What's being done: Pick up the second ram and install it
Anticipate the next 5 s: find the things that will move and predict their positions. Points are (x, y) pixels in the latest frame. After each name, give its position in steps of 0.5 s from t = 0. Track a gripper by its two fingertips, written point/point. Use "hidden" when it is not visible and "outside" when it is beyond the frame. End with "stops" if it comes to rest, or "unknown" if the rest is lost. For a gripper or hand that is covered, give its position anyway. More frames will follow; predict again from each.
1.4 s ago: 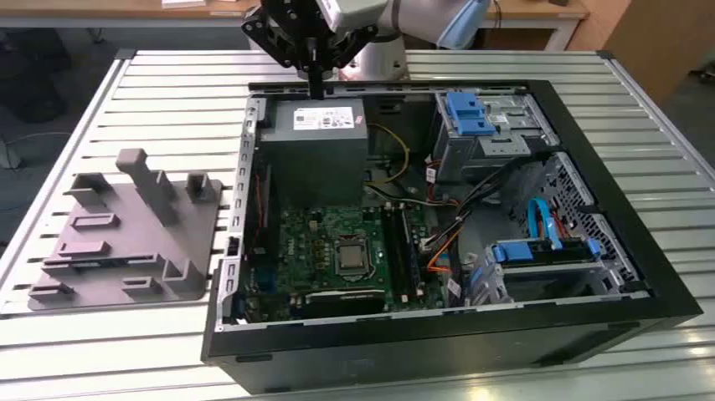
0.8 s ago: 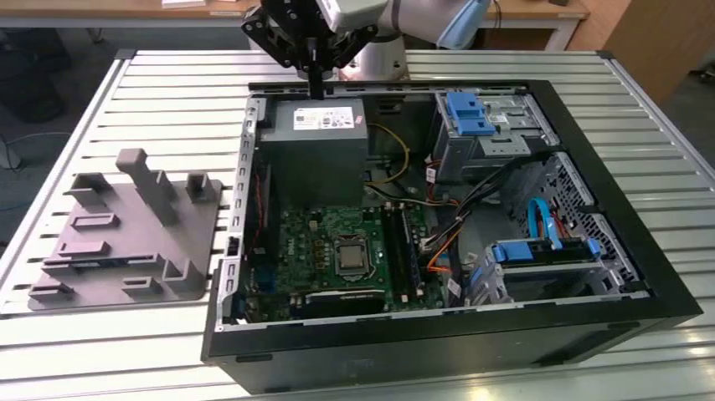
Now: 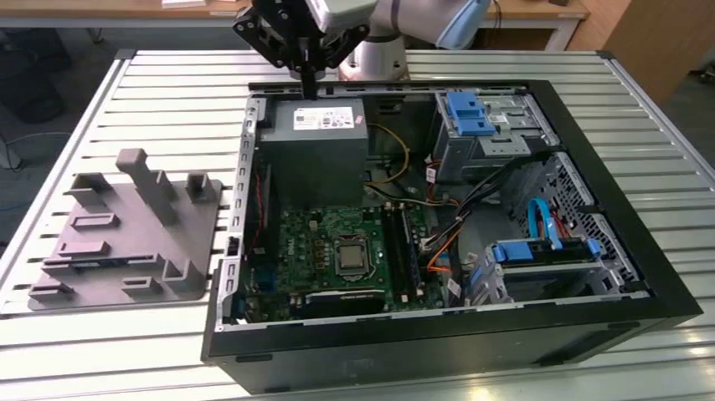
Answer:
gripper: (309, 99)/(309, 99) (294, 100)/(294, 100) (276, 101)/(276, 101) (261, 102)/(261, 102) (248, 103)/(247, 103) (234, 103)/(234, 104) (222, 105)/(222, 105) (210, 106)/(209, 106) (198, 107)/(198, 107) (187, 108)/(187, 108) (175, 109)/(175, 109)

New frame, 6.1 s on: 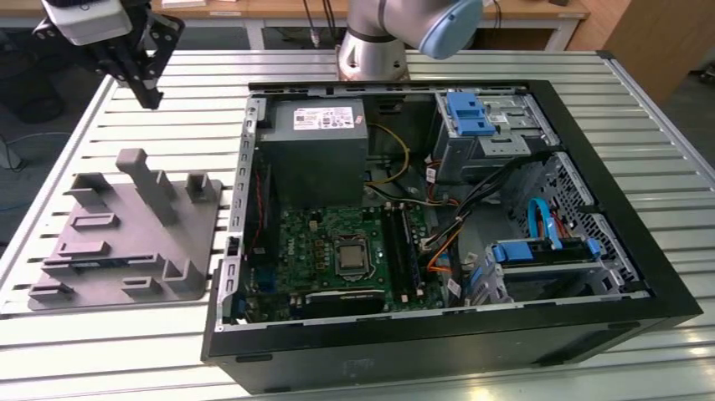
gripper: (151, 113)/(150, 113) (143, 116)/(142, 116) (133, 121)/(133, 121) (124, 125)/(124, 125) (116, 128)/(116, 128) (111, 133)/(111, 133) (107, 138)/(107, 138) (102, 143)/(102, 143) (98, 147)/(97, 147) (93, 152)/(93, 152) (90, 155)/(89, 155)

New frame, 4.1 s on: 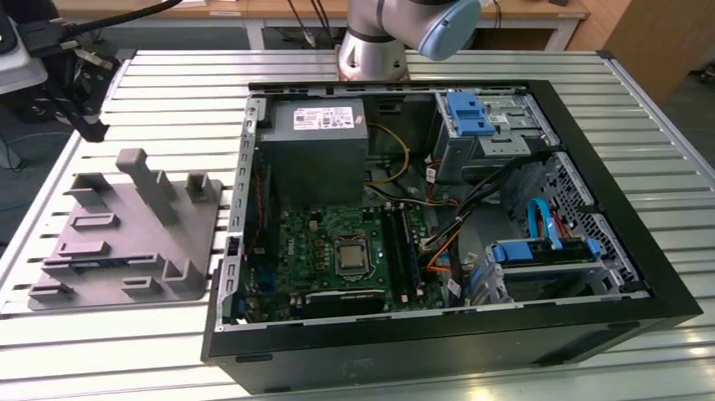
gripper: (97, 148)/(96, 148) (92, 152)/(92, 152) (89, 156)/(89, 156) (86, 159)/(86, 159) (84, 162)/(84, 162) (81, 166)/(81, 166) (79, 170)/(79, 170) (78, 173)/(78, 173) (78, 177)/(78, 177) (80, 181)/(80, 181) (85, 186)/(84, 186)

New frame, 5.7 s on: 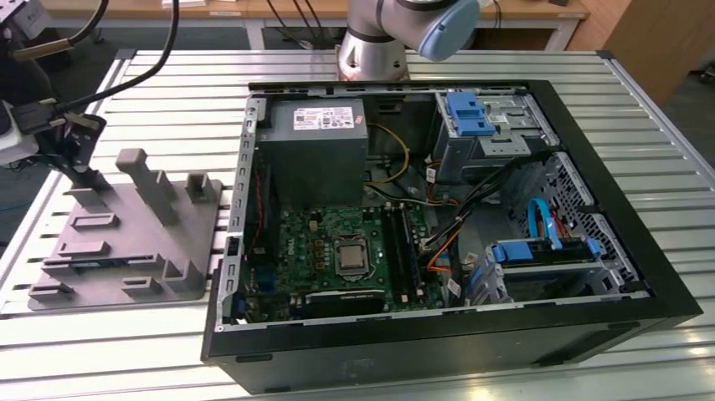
gripper: (89, 193)/(88, 193) (91, 198)/(91, 198) (93, 204)/(92, 204) (92, 214)/(91, 214) (94, 219)/(94, 219) (97, 223)/(97, 223) (99, 226)/(99, 226) (102, 230)/(102, 230) (104, 233)/(104, 233) (107, 236)/(107, 236) (109, 238)/(109, 238)

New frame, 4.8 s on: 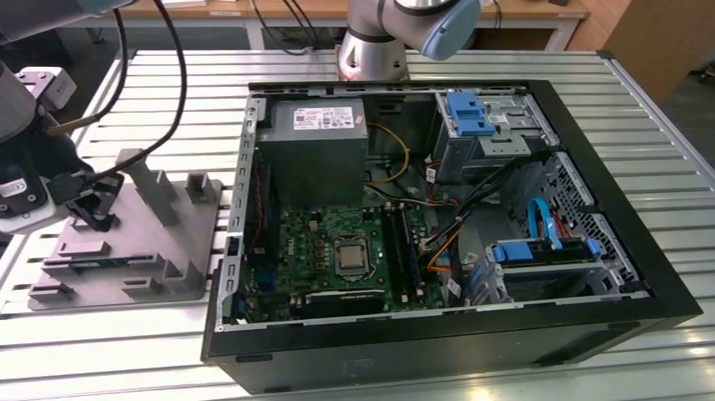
gripper: (108, 237)/(108, 237) (110, 240)/(110, 240) (114, 243)/(113, 243) (117, 248)/(116, 248) (117, 251)/(117, 251) (115, 253)/(115, 253) stops

